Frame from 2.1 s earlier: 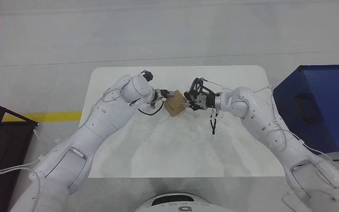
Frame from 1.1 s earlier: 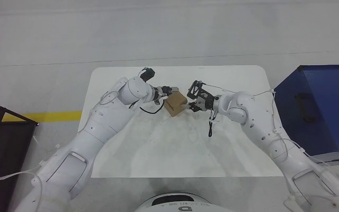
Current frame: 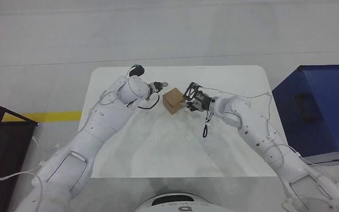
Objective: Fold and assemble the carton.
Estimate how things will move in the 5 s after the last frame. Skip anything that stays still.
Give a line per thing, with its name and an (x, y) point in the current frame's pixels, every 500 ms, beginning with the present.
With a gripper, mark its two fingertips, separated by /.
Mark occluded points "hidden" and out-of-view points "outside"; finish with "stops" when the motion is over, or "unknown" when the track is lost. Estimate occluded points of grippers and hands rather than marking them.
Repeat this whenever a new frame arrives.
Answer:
small brown cardboard carton: (174, 101) (175, 104) (177, 105) (178, 106) (179, 107) (179, 108) (179, 111) (178, 114) stops
robot's left gripper: (146, 96)/(168, 83) (146, 105)/(171, 95) (146, 104)/(171, 93) (147, 106)/(172, 97) (147, 108)/(172, 99) (147, 108)/(172, 100) (146, 107)/(172, 99) (147, 109)/(173, 101) stops
robot's right gripper: (179, 106)/(188, 90) (179, 106)/(189, 90) (180, 108)/(191, 90) (186, 110)/(195, 92) (184, 110)/(193, 92) (183, 110)/(190, 96) (186, 122)/(191, 100) (190, 128)/(194, 98) (186, 122)/(186, 96) (184, 117)/(184, 101) (184, 121)/(182, 101)

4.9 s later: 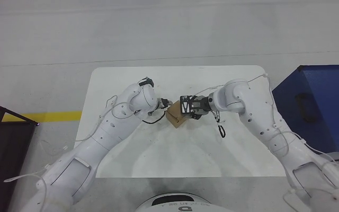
small brown cardboard carton: (178, 114) (178, 114) (177, 114) (177, 114) (177, 114) (174, 117) stops
robot's right gripper: (184, 121)/(183, 101) (182, 119)/(182, 101) (182, 124)/(179, 100) (182, 118)/(181, 98) (181, 118)/(180, 101) (181, 122)/(179, 105) (181, 125)/(178, 106) (178, 123)/(176, 108) (177, 125)/(174, 109) (175, 121)/(174, 109) (176, 122)/(175, 110)

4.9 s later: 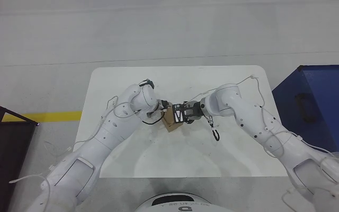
robot's left gripper: (148, 113)/(173, 105) (142, 108)/(164, 94) (143, 121)/(166, 112) (146, 125)/(170, 117) (146, 124)/(171, 117) (146, 124)/(171, 117) (146, 125)/(171, 118) (146, 126)/(171, 120) (146, 127)/(171, 121) (137, 124)/(162, 114) (132, 129)/(157, 119)
robot's right gripper: (176, 122)/(174, 110) (176, 122)/(174, 109) (176, 122)/(174, 109) (175, 123)/(173, 109) (176, 127)/(173, 107) (178, 118)/(180, 98) (176, 119)/(178, 100) (176, 119)/(177, 100) (176, 117)/(178, 100) (186, 102)/(186, 101) (183, 107)/(183, 107)

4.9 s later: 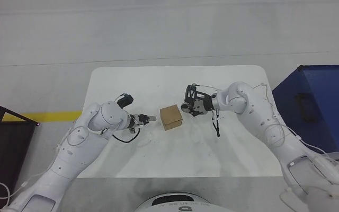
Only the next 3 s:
small brown cardboard carton: (171, 118) (170, 118) (169, 120) (177, 116) (184, 112) (183, 110) (181, 107)
robot's left gripper: (133, 128)/(157, 118) (133, 130)/(158, 120) (134, 131)/(160, 124) (141, 127)/(168, 120) (151, 123)/(176, 111) (140, 118)/(160, 100) (134, 120)/(153, 101)
robot's right gripper: (181, 111)/(181, 110) (179, 111)/(179, 111) (181, 107)/(181, 107) (190, 111)/(190, 110) (189, 130)/(189, 130) (184, 121)/(184, 121) (181, 120)/(181, 119)

